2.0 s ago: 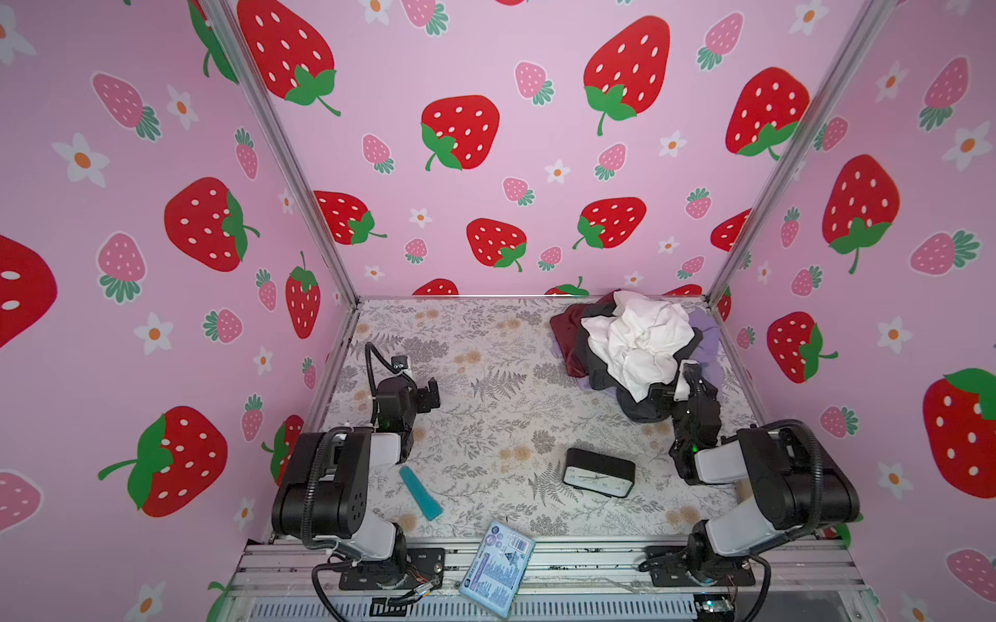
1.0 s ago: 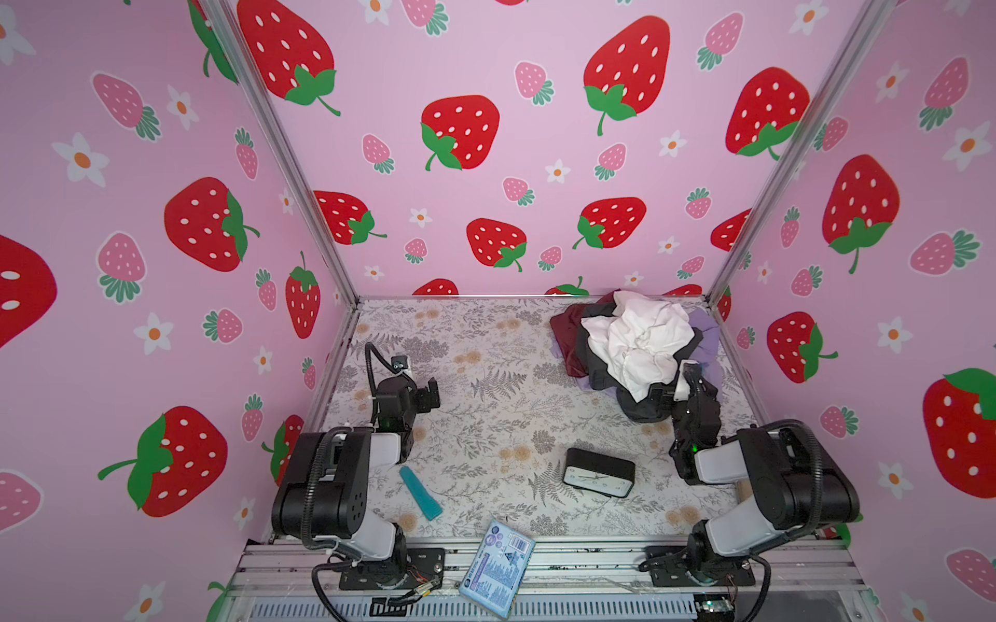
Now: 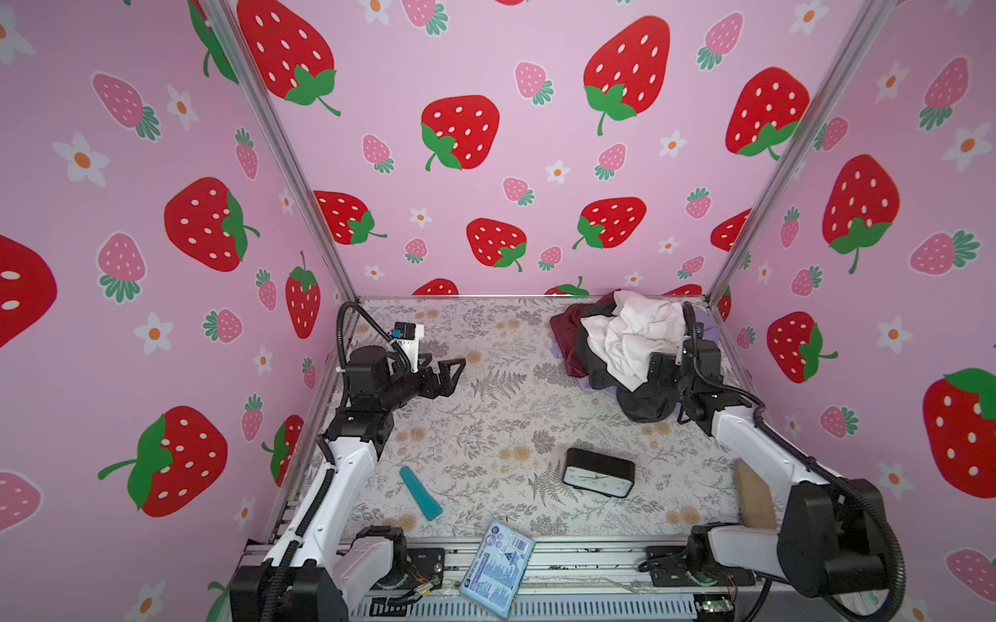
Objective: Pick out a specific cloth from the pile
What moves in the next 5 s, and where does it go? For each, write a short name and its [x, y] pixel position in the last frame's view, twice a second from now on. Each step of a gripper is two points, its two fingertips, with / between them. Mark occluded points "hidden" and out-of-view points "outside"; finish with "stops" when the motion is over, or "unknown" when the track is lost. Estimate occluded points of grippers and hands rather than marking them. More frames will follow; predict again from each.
robot's left gripper: [432, 356]/[464, 361] [461, 369]/[484, 381] [468, 374]/[488, 388] stops
robot's right gripper: [655, 357]/[696, 363] [653, 369]/[696, 375] [630, 362]/[657, 363] [577, 366]/[597, 361] [576, 369]/[590, 364] [580, 365]/[593, 358] [584, 365]/[600, 357] [589, 362]/[601, 356] [600, 347]/[602, 346] [605, 328]/[607, 327] [604, 321]/[605, 320]

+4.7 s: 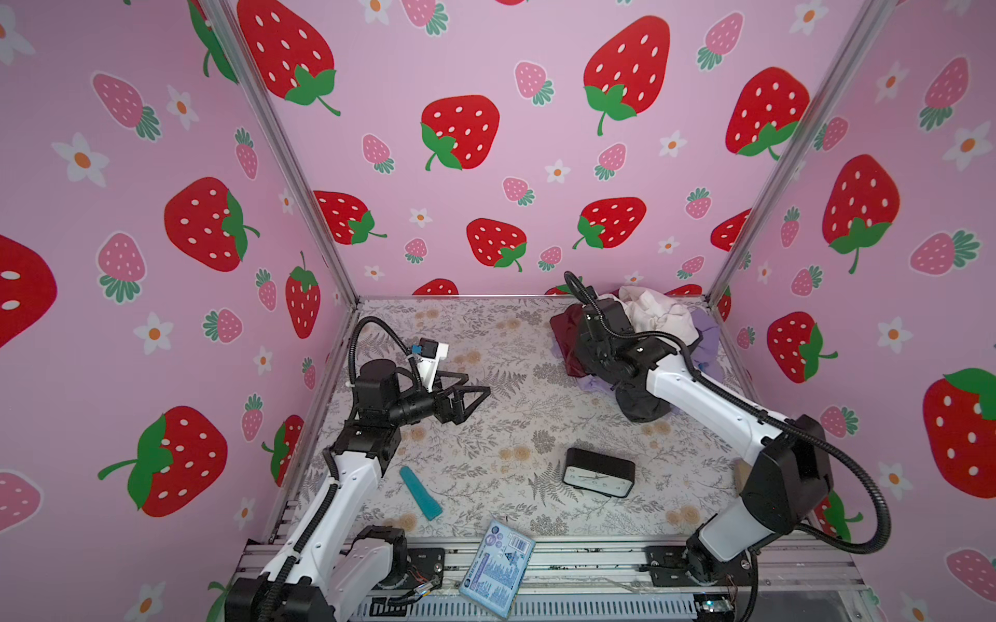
dark grey cloth: [637, 355] [634, 350] [632, 342] [631, 330] [628, 311] [625, 298] [622, 308] [611, 340] [599, 375] stops
white cloth: [654, 325] [651, 325] [645, 327] [634, 330] [628, 327] [627, 320] [626, 324] [629, 334] stops
robot's right gripper: [604, 325]/[606, 325] [603, 316]/[605, 315] [603, 298]/[605, 297] [609, 264]/[611, 263] [609, 217]/[611, 216] [617, 177]/[620, 176] [605, 227]/[608, 226] [544, 260]/[546, 259] [500, 327]/[511, 320] [519, 313]/[548, 296] [646, 341]/[688, 343]

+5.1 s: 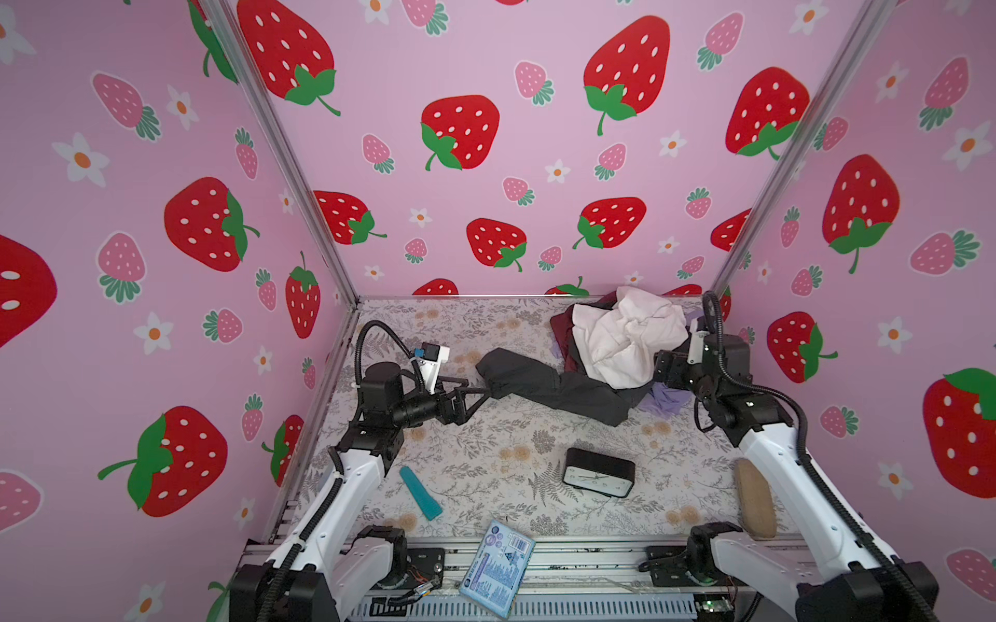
robot's right gripper: [656, 356]/[695, 362] [668, 375]/[691, 388] [667, 375]/[683, 387] [666, 370]/[679, 381] [657, 363]/[671, 375] [654, 360]/[669, 372] [658, 369]/[673, 381] [656, 371]/[670, 383] [646, 366]/[659, 378] [637, 359]/[647, 369] [646, 354]/[647, 355]

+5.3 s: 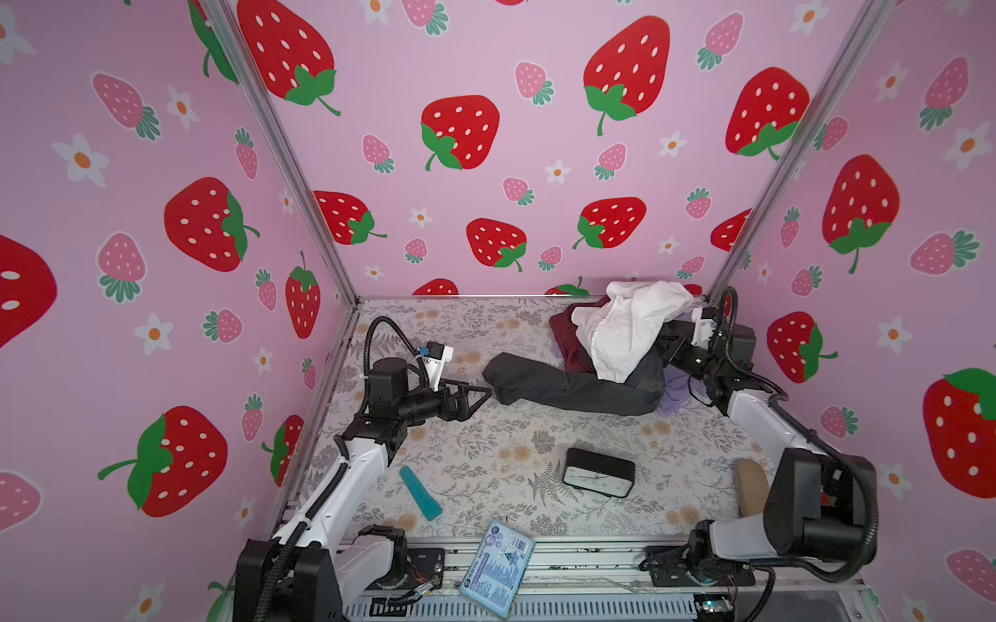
dark grey cloth: [608, 372] [623, 365] [634, 361] [638, 349] [622, 331] [532, 323] [485, 351] [471, 379] [470, 395] stops
white cloth: [630, 325] [628, 310] [615, 304] [599, 311] [603, 312] [614, 311] stops
robot's left gripper: [469, 386]/[491, 392] [468, 384]/[490, 391] [468, 383]/[490, 391] [468, 382]/[490, 391] [464, 378]/[487, 389] [450, 378]/[478, 388] [435, 387]/[467, 401] stops
robot's right gripper: [656, 339]/[658, 340] [680, 315]/[682, 316] [690, 308]/[692, 309] [704, 286]/[706, 287] [658, 254]/[660, 254] [520, 256]/[521, 256] [450, 280]/[451, 280] [427, 332]/[428, 332] [431, 371]/[440, 371] [449, 344]/[468, 337] [506, 390]/[527, 382]

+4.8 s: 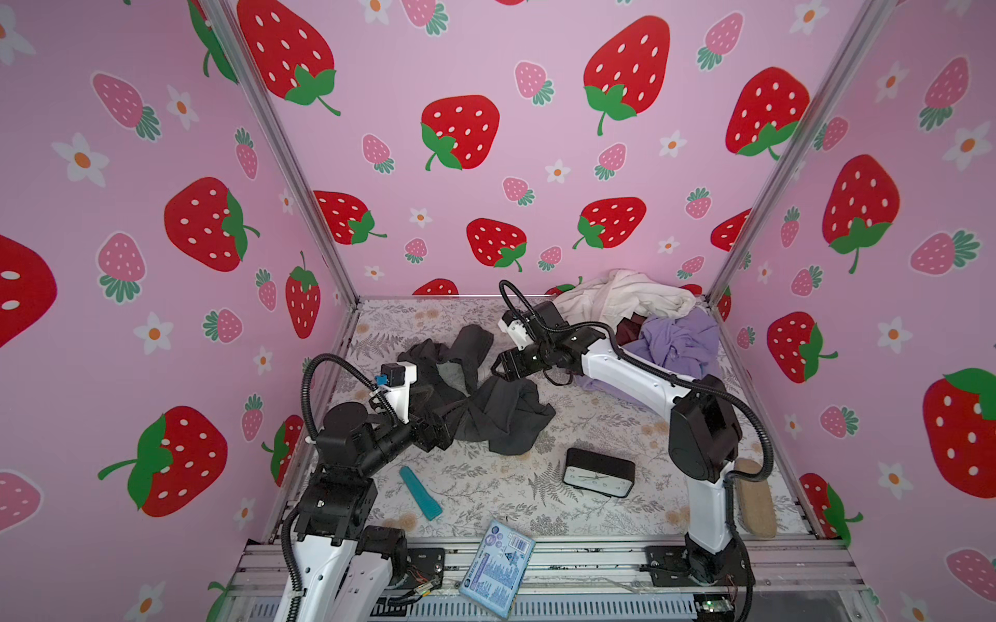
dark grey cloth: [470, 393] [470, 393] [470, 393] [470, 393] [466, 388] [463, 382] [459, 376] stops
robot's left gripper: [434, 388]/[467, 402] [434, 388]/[467, 402] [435, 387]/[468, 400] [435, 387]/[468, 400] [435, 387]/[468, 400] [436, 387]/[469, 399] [436, 387]/[469, 399] [436, 387]/[469, 399] [422, 384]/[459, 388] [384, 400]/[425, 392] [389, 395]/[429, 392]
robot's right gripper: [491, 372]/[509, 364] [506, 396]/[527, 388] [506, 393]/[521, 389] [512, 394]/[529, 388] [500, 399]/[515, 395] [485, 366]/[489, 366] [469, 353]/[478, 353] [481, 333]/[503, 328] [570, 350]/[601, 341] [654, 366]/[697, 366] [666, 374]/[707, 379]

